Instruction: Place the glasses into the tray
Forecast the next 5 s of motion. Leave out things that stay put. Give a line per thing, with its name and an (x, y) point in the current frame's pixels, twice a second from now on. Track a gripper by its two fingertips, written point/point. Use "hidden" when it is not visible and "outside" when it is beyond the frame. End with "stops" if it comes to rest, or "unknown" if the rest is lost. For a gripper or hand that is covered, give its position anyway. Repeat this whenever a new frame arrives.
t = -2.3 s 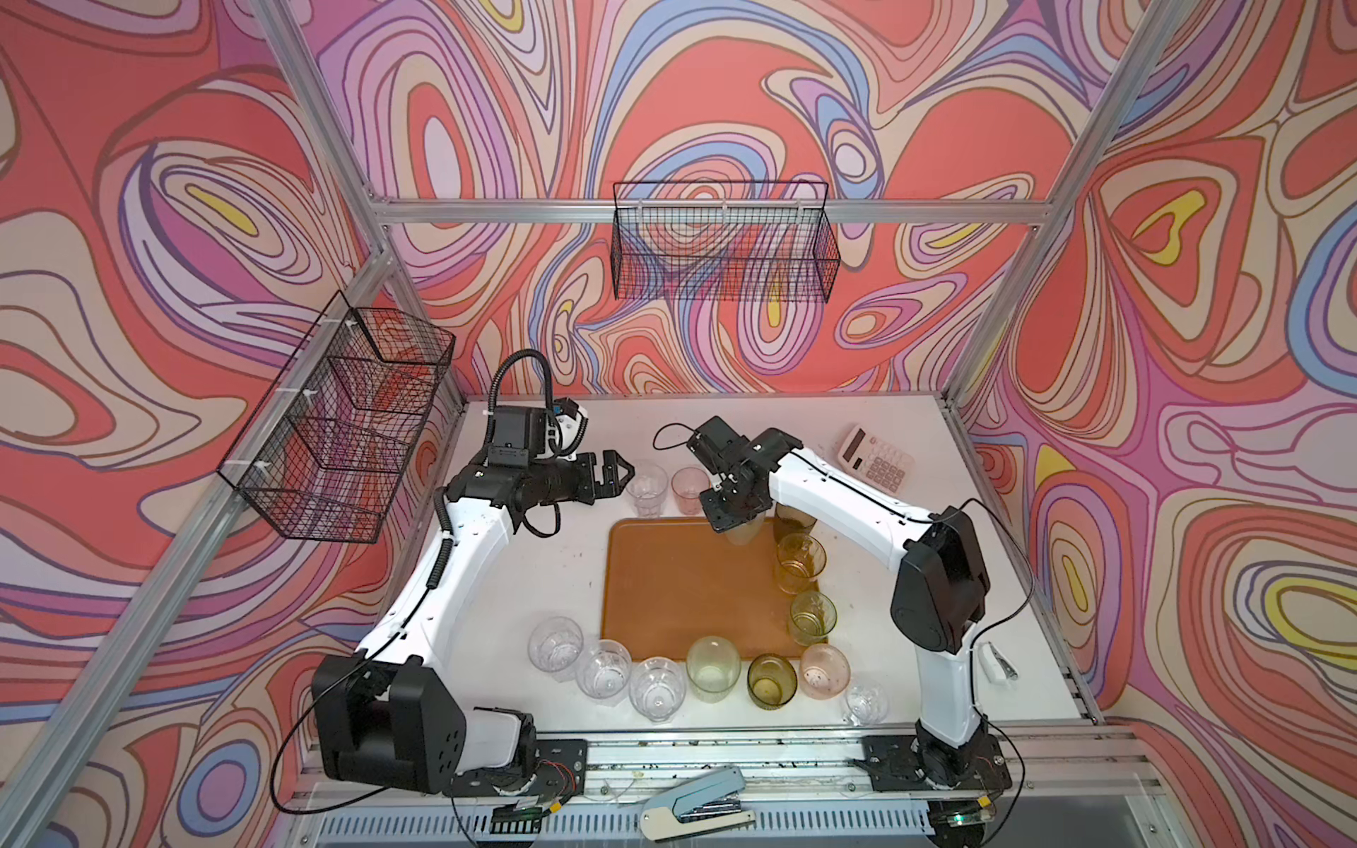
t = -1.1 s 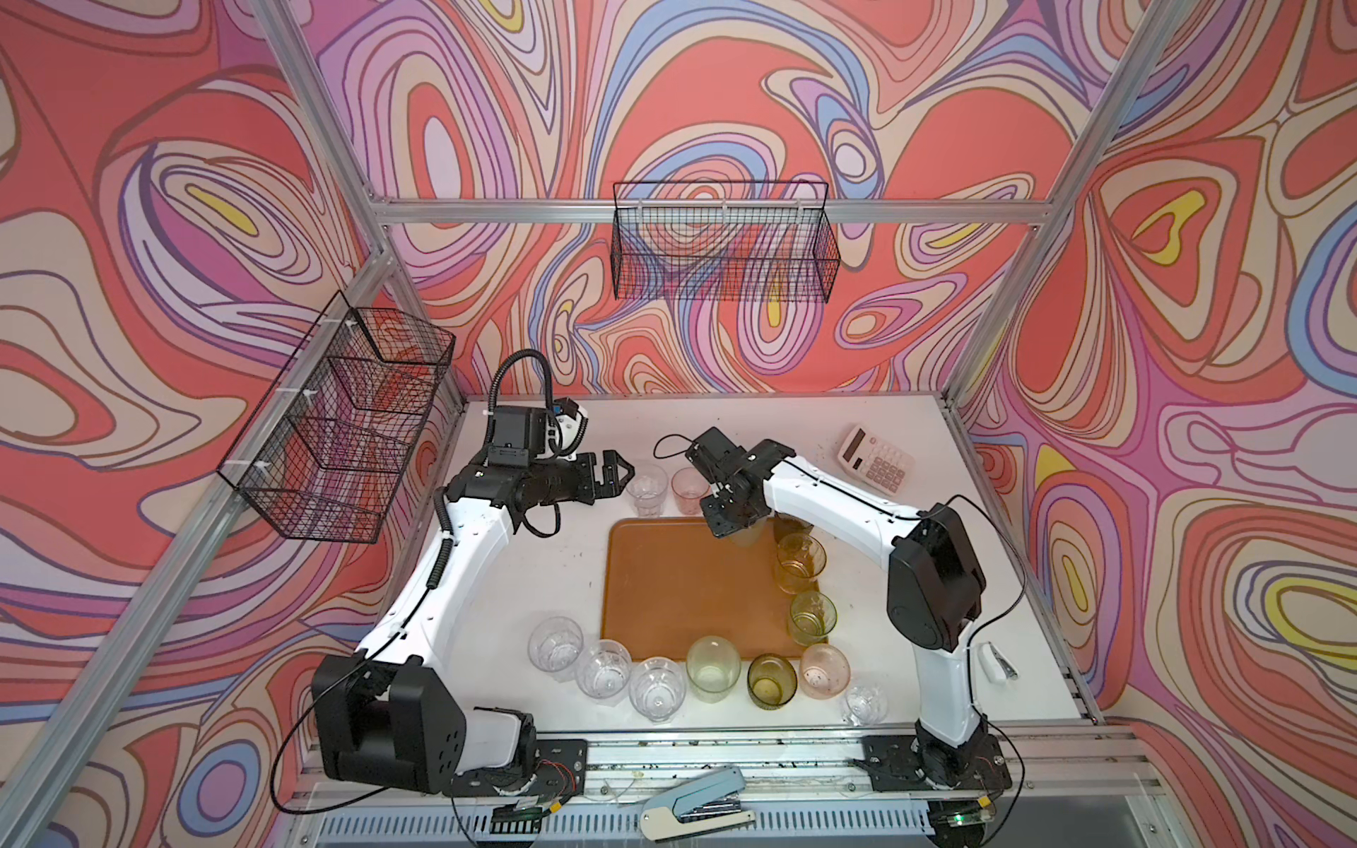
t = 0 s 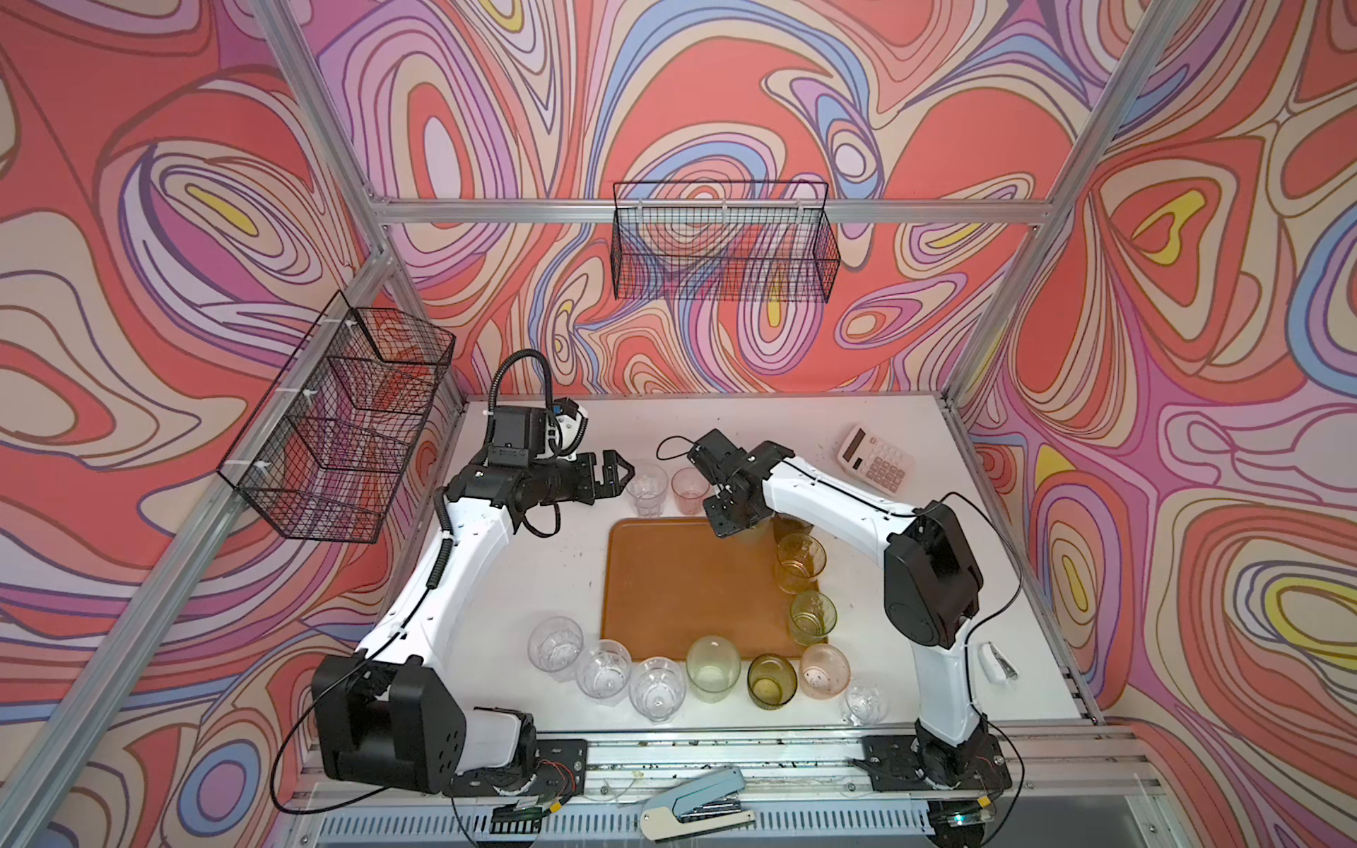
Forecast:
robot's right gripper: (732, 520)/(732, 520) (731, 521)/(733, 520) (728, 522)/(737, 519) (729, 512)/(739, 508) (748, 514)/(759, 510) (787, 544)/(799, 540) (823, 589)/(836, 587) (839, 641)/(853, 639) (839, 661)/(851, 660) stops

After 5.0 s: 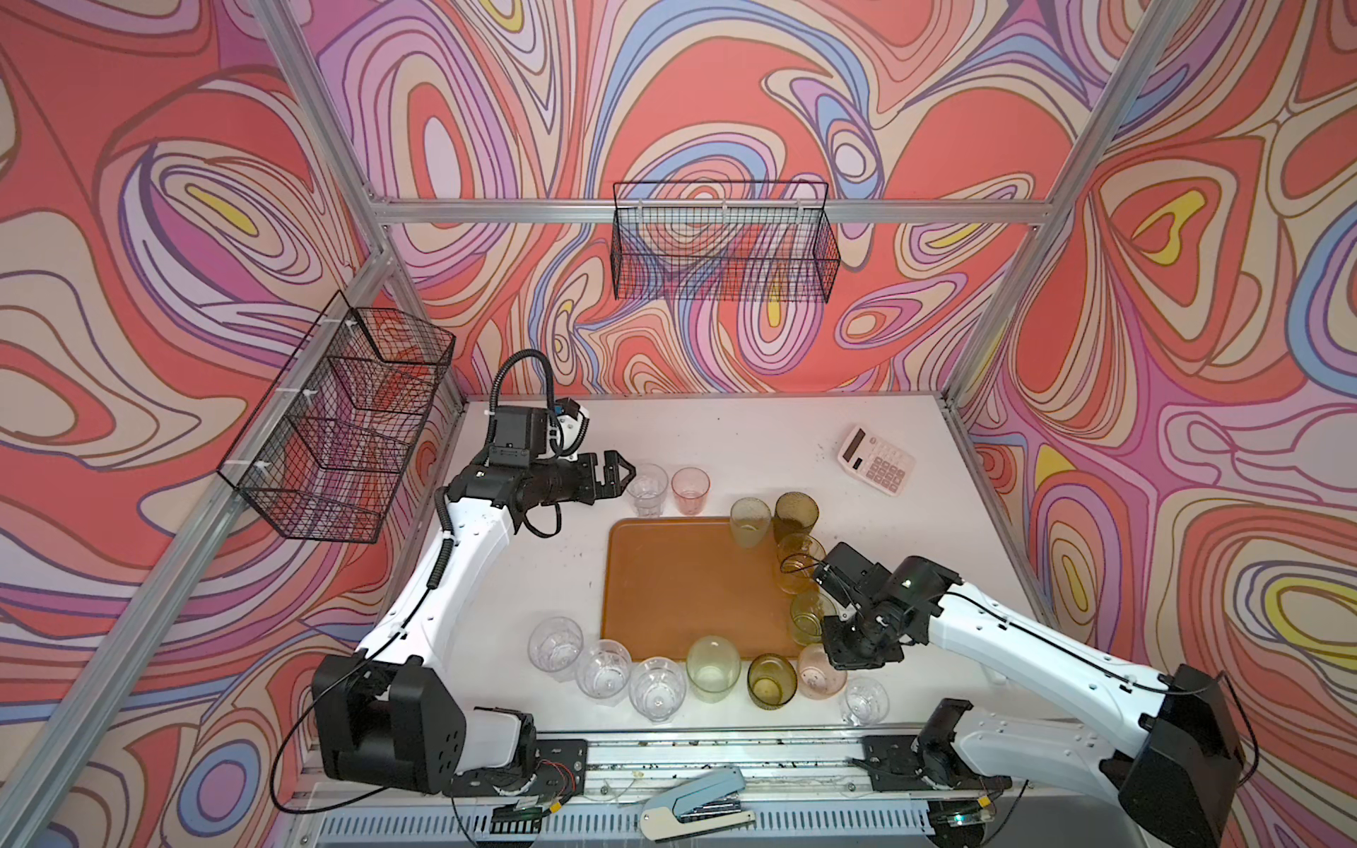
frosted pink glass: (821, 672) (819, 667) (820, 666) (821, 656) (821, 638) (807, 613) (783, 584) (764, 570) (755, 564) (750, 559) (749, 551)
robot's right gripper: (837, 660)/(841, 660) (840, 661)/(840, 661) (845, 661)/(845, 661) (847, 652)/(847, 652) (849, 633)/(849, 633) (835, 605)/(835, 605) (806, 572)/(806, 572) (782, 558)/(782, 558) (776, 541)/(776, 541) (766, 544)/(766, 544) (765, 538)/(765, 538)

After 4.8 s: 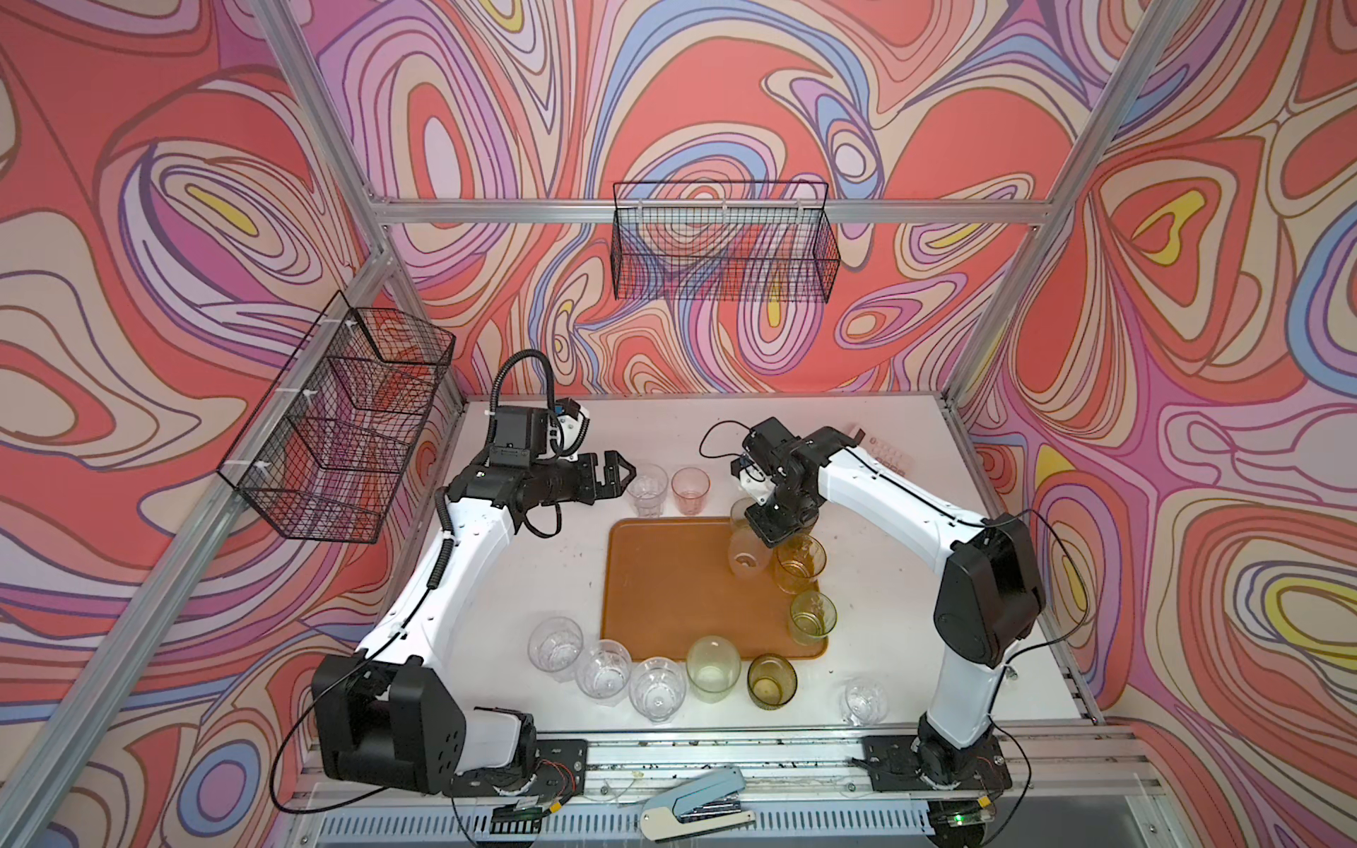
robot's right gripper: (765, 539)/(765, 539) (767, 539)/(767, 539) (767, 541)/(767, 541) (767, 543)/(767, 543) (766, 541)/(767, 540) (764, 536)/(770, 532) (767, 529)/(778, 523) (787, 563)/(800, 558) (815, 609)/(833, 606) (837, 654)/(860, 654) (842, 676)/(864, 679)

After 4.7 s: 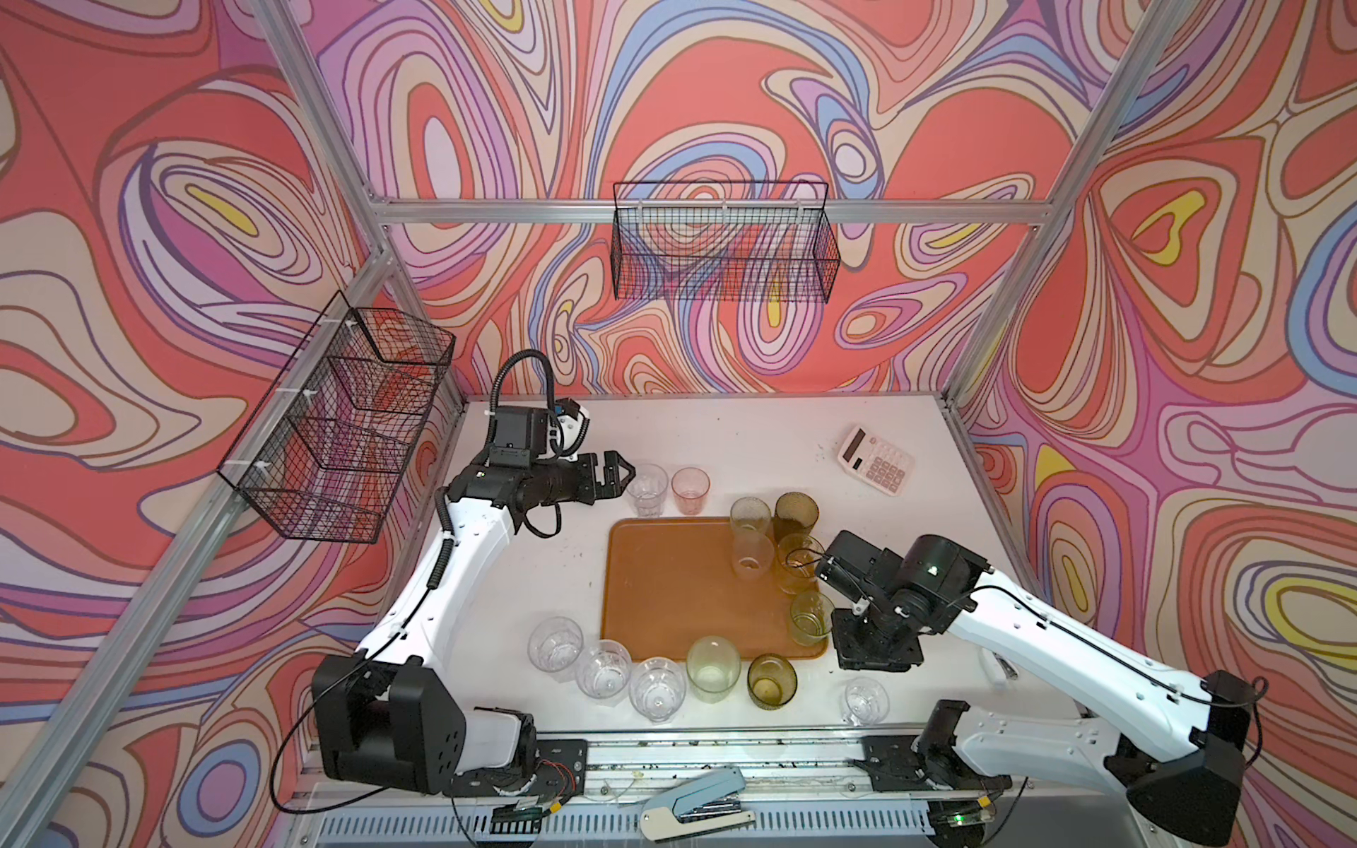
small clear glass: (861, 700) (861, 700) (861, 700) (861, 700) (863, 698) (866, 683) (869, 653) (851, 614) (820, 587) (788, 579) (774, 590)
robot's right gripper: (842, 663)/(864, 664) (842, 683)/(862, 687) (838, 694)/(852, 697) (838, 694)/(844, 695) (846, 697)/(846, 697) (854, 684)/(854, 684) (856, 654)/(856, 654) (839, 614)/(839, 614) (808, 587)/(808, 587) (775, 581)/(775, 581) (759, 592)/(759, 592)

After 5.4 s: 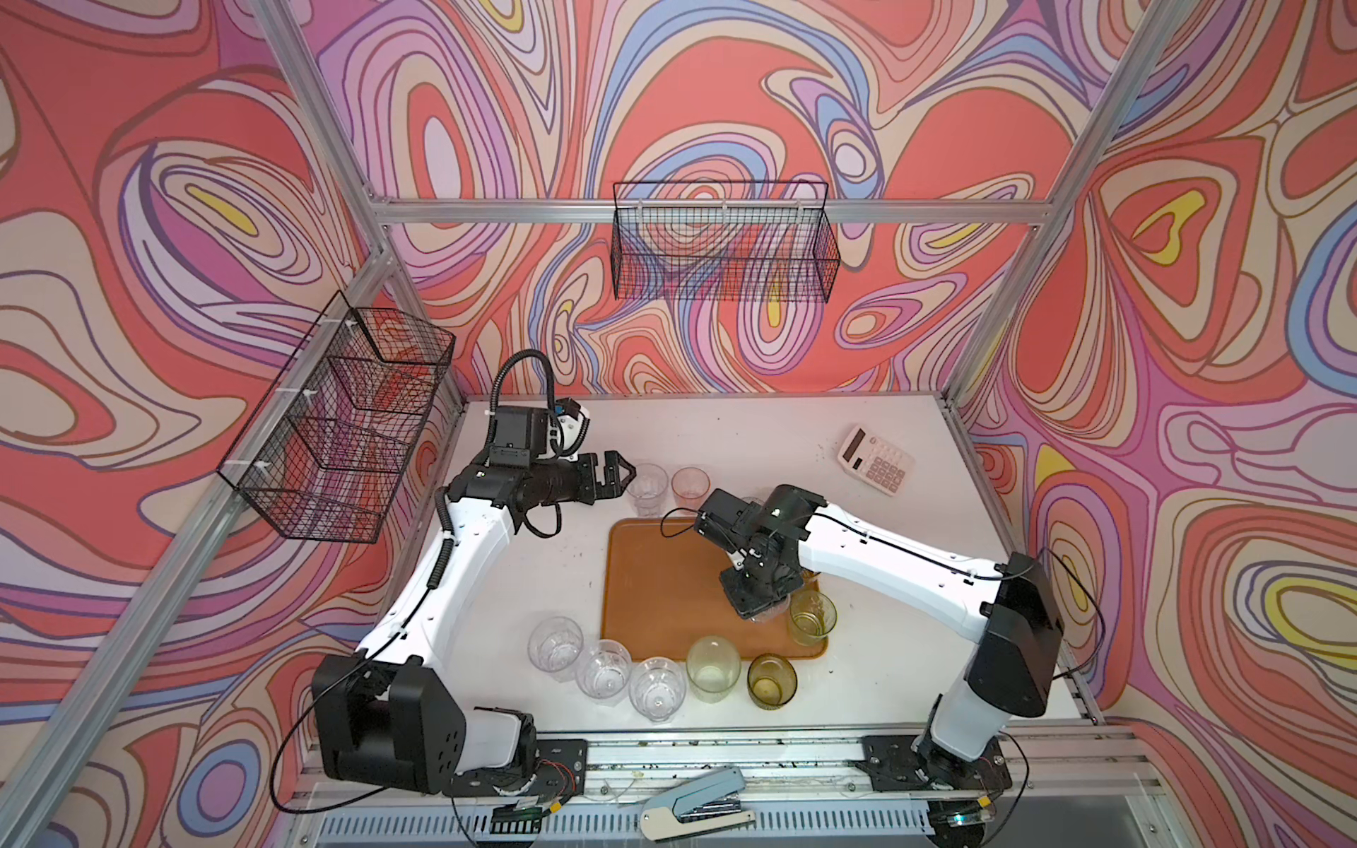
robot's left gripper: (590, 478)/(635, 473) (590, 478)/(635, 473) (590, 478)/(635, 473) (590, 478)/(635, 473) (590, 478)/(635, 473) (590, 478)/(635, 473) (591, 481)/(636, 476) (588, 488)/(634, 482) (590, 471)/(640, 468) (597, 477)/(644, 477) (624, 469)/(667, 475)
robot's right gripper: (753, 605)/(753, 605) (754, 615)/(754, 615) (753, 620)/(753, 620) (751, 619)/(751, 619) (752, 621)/(752, 621) (748, 623)/(756, 619) (736, 597)/(755, 587) (740, 561)/(764, 550) (765, 527)/(792, 518) (770, 511)/(799, 502) (770, 516)/(799, 507)

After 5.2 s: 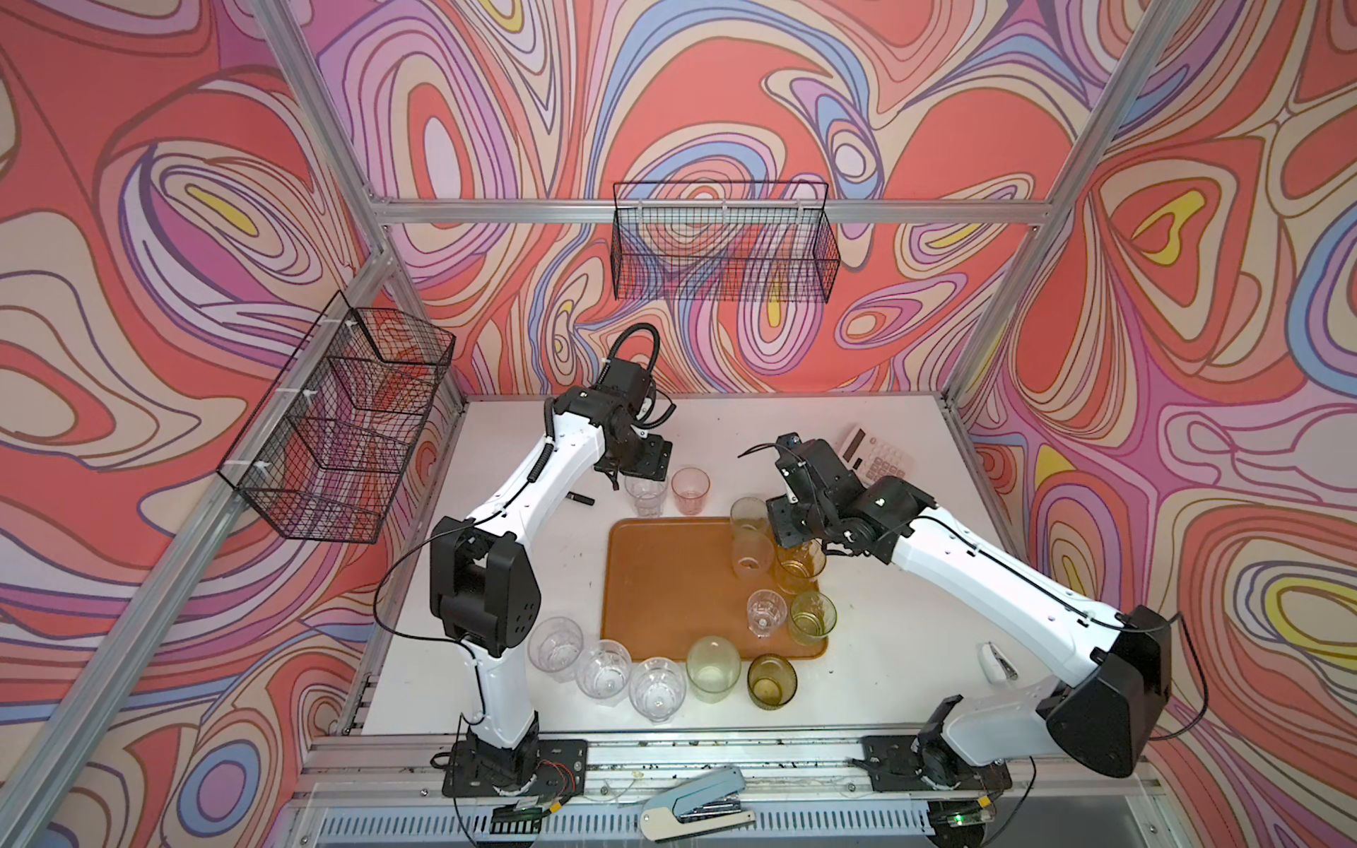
clear faceted glass: (647, 492) (647, 492) (647, 492) (647, 492) (647, 492) (647, 492) (647, 492) (643, 487) (644, 492) (655, 513) (670, 528)
robot's left gripper: (626, 466)/(666, 471) (613, 464)/(647, 468) (608, 473)/(637, 473) (613, 476)/(634, 476) (619, 483)/(631, 482) (624, 482)/(629, 482) (624, 483)/(626, 483) (621, 476)/(622, 476) (617, 478)/(619, 478) (632, 500)/(634, 500) (646, 510)/(648, 510)

